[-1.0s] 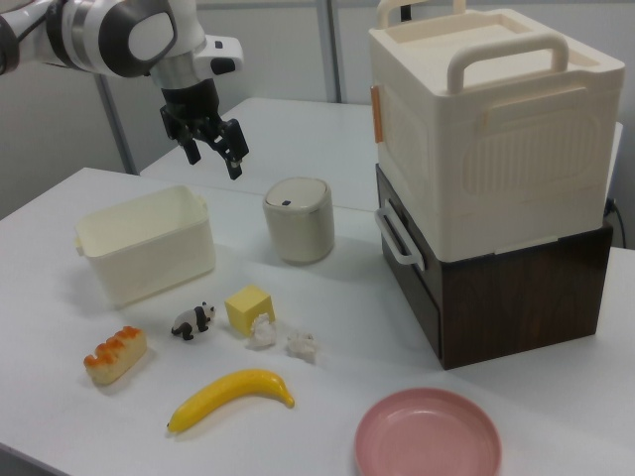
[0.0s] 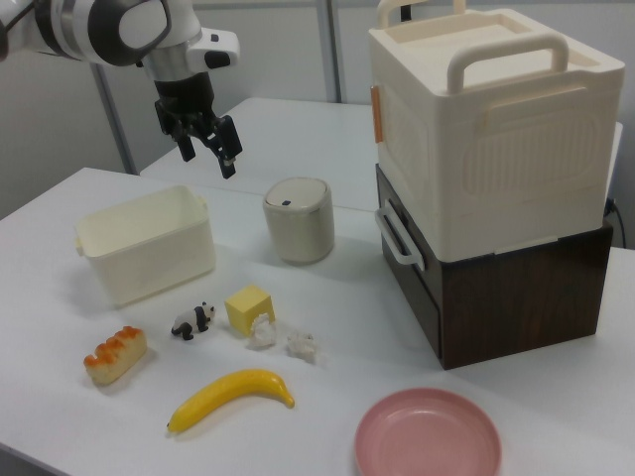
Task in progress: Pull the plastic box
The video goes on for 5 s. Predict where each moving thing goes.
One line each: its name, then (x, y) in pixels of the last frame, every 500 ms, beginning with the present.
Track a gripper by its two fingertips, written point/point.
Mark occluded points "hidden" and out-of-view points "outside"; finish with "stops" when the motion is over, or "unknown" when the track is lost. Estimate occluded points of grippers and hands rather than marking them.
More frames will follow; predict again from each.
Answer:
cream plastic box: (147, 245) (147, 245) (147, 245) (147, 245) (147, 245) (147, 245) (147, 245) (148, 248) (151, 253) (154, 258) (160, 264)
gripper: (231, 176)/(194, 161) (229, 175)/(192, 160) (214, 176)/(169, 168) (186, 175)/(138, 182) (176, 195)/(132, 212) (170, 211)/(128, 230) (178, 226)/(137, 246) (181, 231)/(140, 251) (184, 244)/(144, 265) (190, 247)/(148, 269) (200, 249)/(158, 271)

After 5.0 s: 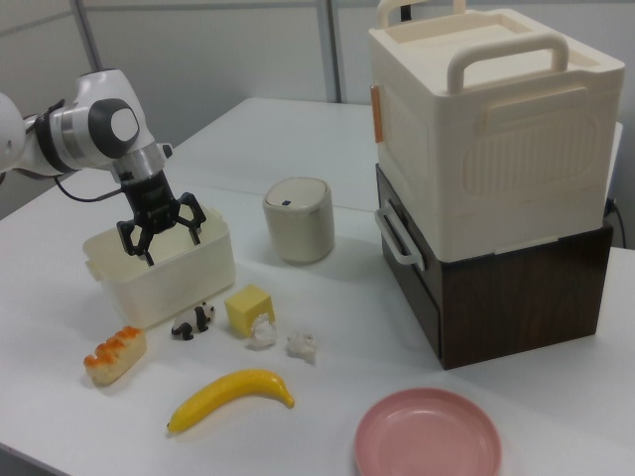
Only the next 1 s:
gripper: (200, 249)/(158, 270) (200, 228)/(156, 248) (176, 181)/(134, 185)

